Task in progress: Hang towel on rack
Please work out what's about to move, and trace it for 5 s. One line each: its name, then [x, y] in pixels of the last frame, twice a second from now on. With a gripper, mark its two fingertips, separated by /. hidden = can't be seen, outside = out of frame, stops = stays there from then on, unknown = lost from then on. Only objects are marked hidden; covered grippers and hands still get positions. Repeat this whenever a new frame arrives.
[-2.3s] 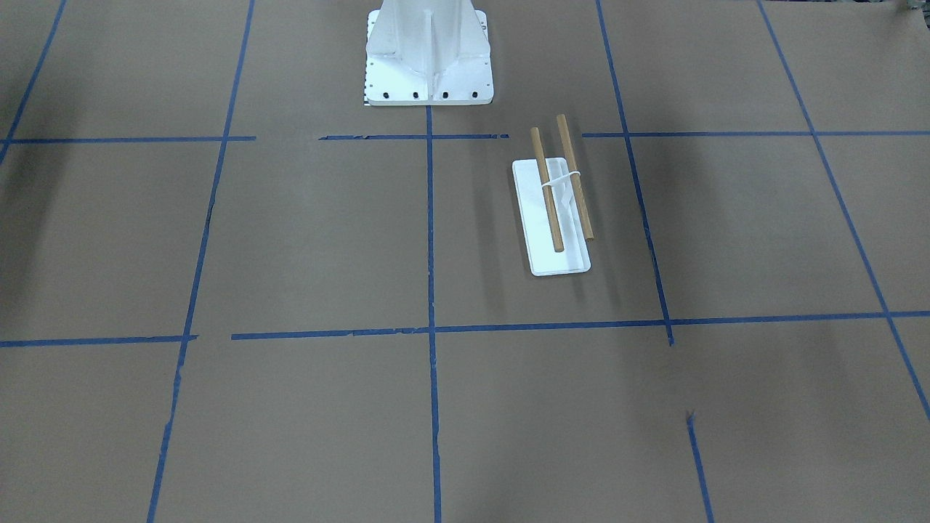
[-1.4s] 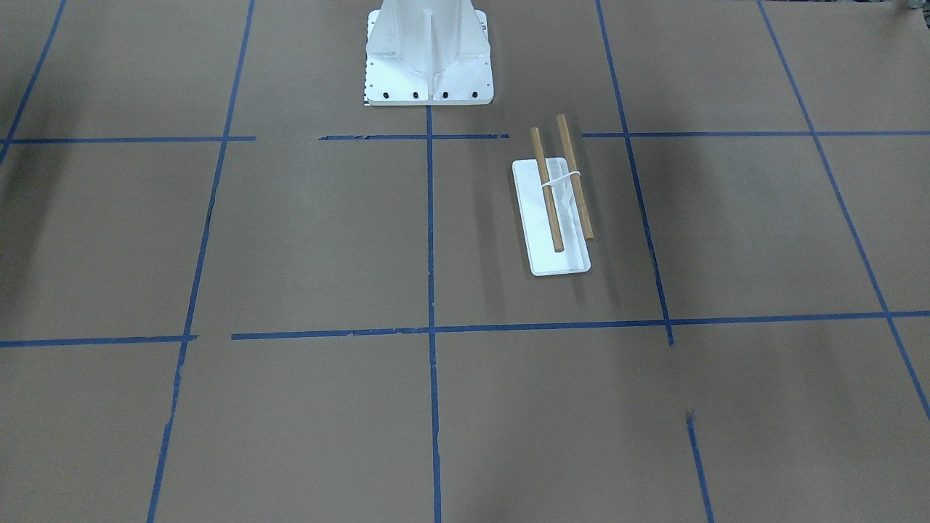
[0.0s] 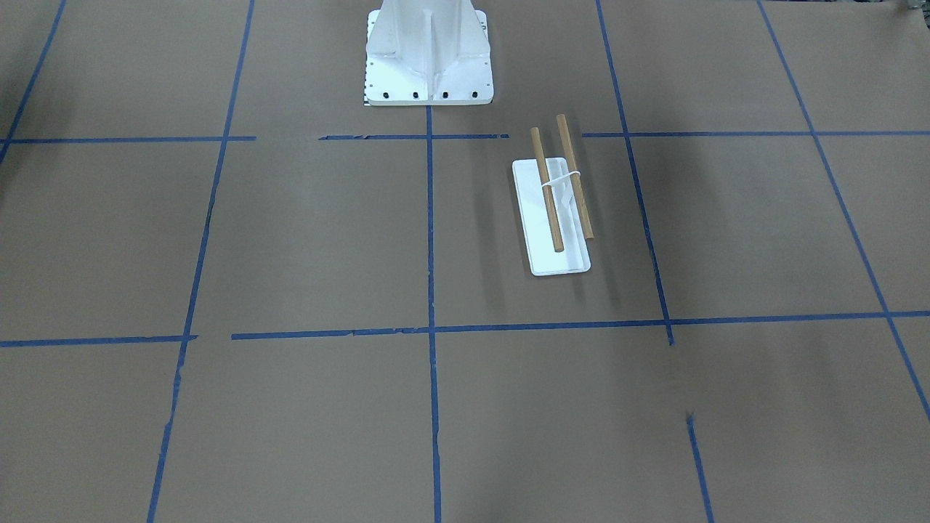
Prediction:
purple towel: hidden hidden hidden hidden hidden hidden hidden [382, 232] [389, 224] [401, 209] [409, 198]
robot's left gripper: outside outside outside outside outside outside [860, 274]/[802, 259] [638, 269]/[590, 254] [510, 235]/[466, 231] [466, 228]/[423, 230] [443, 223]/[413, 225]
robot's right gripper: outside outside outside outside outside [8, 278]/[2, 281] [196, 275]/[190, 279] [342, 217]/[336, 221] [386, 177]/[380, 182] [394, 164]/[389, 168] [395, 163]/[389, 167]

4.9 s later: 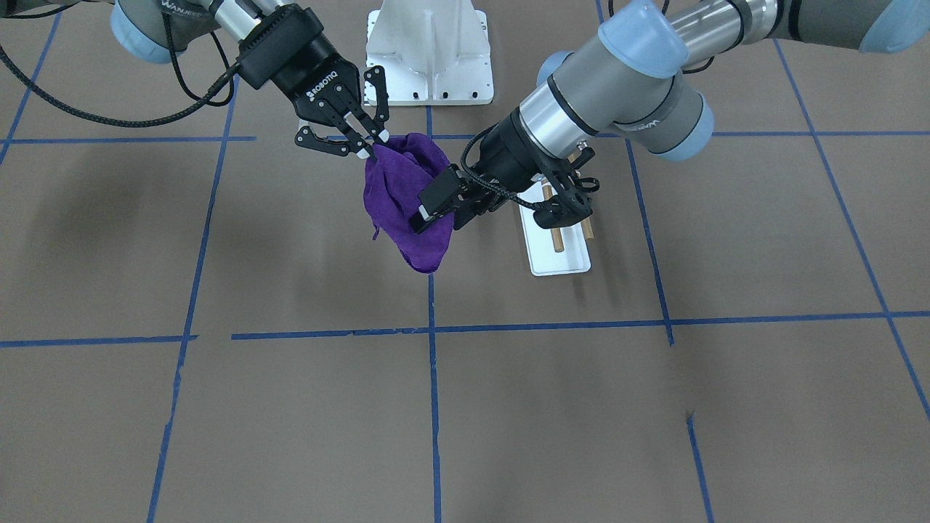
purple towel: [410, 199] [408, 196] [407, 194] [419, 203] [436, 216] [452, 229] [456, 228] [462, 211] [477, 177] [487, 154] [522, 160]
robot's left gripper: [452, 224]/[415, 226] [423, 218]/[416, 218] [419, 214]/[419, 214] [421, 215]/[420, 215] [427, 209]/[426, 209] [430, 195]/[429, 194] [443, 189]/[442, 189] [467, 164]/[466, 163] [483, 130]/[482, 130] [501, 112]/[500, 113] [554, 125]/[553, 125]
robot's right gripper: [394, 163]/[389, 168] [395, 163]/[389, 167] [399, 158]/[393, 163] [406, 124]/[364, 161] [312, 98]/[250, 136] [184, 116]/[117, 145] [26, 159]/outside outside outside outside outside

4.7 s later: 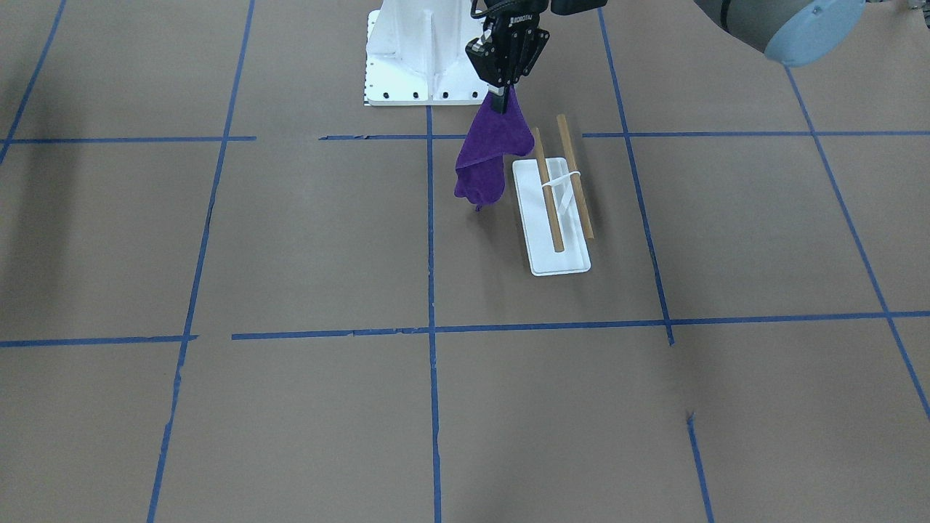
purple towel: [491, 147] [545, 169] [571, 179] [576, 179] [571, 182] [545, 190] stops
robot's left gripper: [517, 112]/[516, 112] [581, 136]/[580, 137] [629, 150]/[629, 151] [642, 148]/[642, 149] [641, 143]/[640, 144] [652, 129]/[630, 149] [665, 112]/[622, 141] [686, 120]/[631, 140] [738, 152]/[673, 155] outside/[854, 192] outside

